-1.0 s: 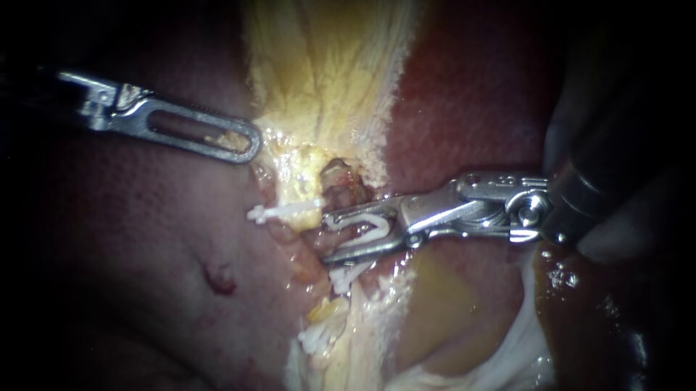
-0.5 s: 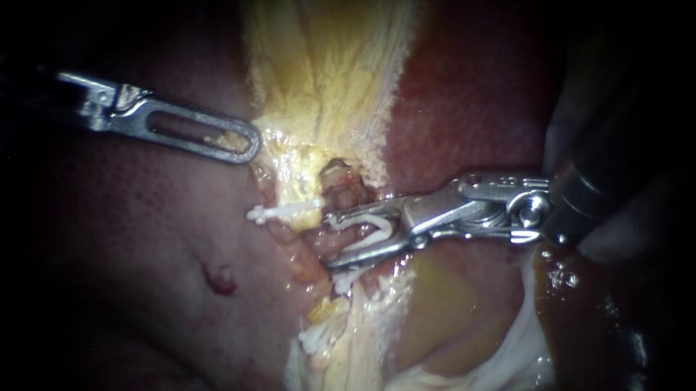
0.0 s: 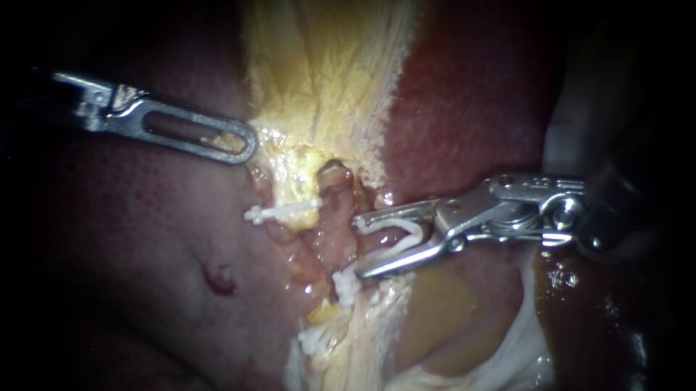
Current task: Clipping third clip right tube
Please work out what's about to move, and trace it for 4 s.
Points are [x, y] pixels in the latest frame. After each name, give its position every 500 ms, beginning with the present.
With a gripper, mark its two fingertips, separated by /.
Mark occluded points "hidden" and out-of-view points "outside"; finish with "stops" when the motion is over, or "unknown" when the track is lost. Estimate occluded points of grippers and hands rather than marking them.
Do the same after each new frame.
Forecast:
white surgical clip: [394, 237] [406, 229] [389, 222] [370, 221] [367, 222] [370, 225] [367, 227] [363, 229] [359, 232]
right gripper: [355, 223]/[358, 274] [368, 212]/[371, 265] [353, 205]/[355, 255] [335, 202]/[336, 252] [326, 203]/[333, 254] [323, 206]/[335, 260] [320, 212]/[332, 261] [318, 220]/[328, 259] [315, 227]/[324, 256]

